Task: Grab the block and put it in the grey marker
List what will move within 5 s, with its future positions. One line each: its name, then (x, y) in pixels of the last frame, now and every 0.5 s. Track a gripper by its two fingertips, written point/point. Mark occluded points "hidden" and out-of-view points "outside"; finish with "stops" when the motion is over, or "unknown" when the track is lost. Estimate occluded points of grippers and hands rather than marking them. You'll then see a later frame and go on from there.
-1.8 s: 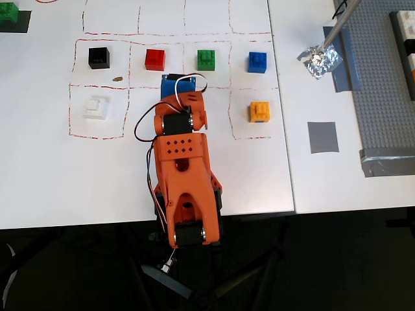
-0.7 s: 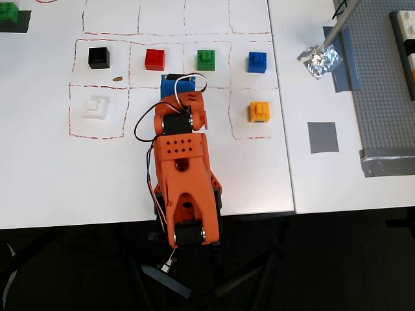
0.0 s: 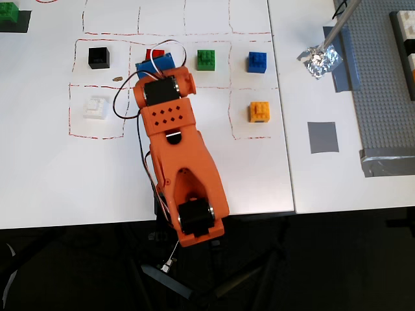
gripper: (156, 77)/(156, 77) (107, 62)/(107, 62) (96, 58)/(96, 58) (95, 58)/(95, 57) (99, 62)/(99, 39) (105, 63)/(105, 39) (112, 65)/(112, 45) (112, 66)/(113, 50) (107, 58)/(110, 43) (135, 40)/(149, 28) (218, 61)/(238, 55)

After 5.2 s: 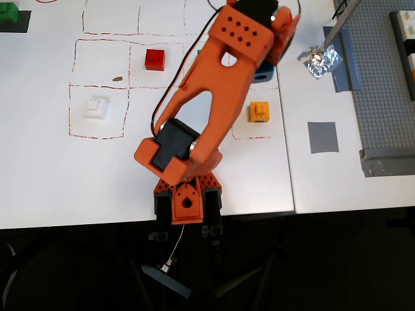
gripper: (248, 73)/(269, 71) (305, 112)/(325, 115) (324, 134)/(343, 138) (322, 141)/(340, 143) (327, 143)/(364, 148) (335, 133)/(370, 136) (298, 119)/(298, 119) (221, 79)/(221, 79) (186, 69)/(186, 69) (178, 85)/(178, 85) (178, 83)/(178, 83)

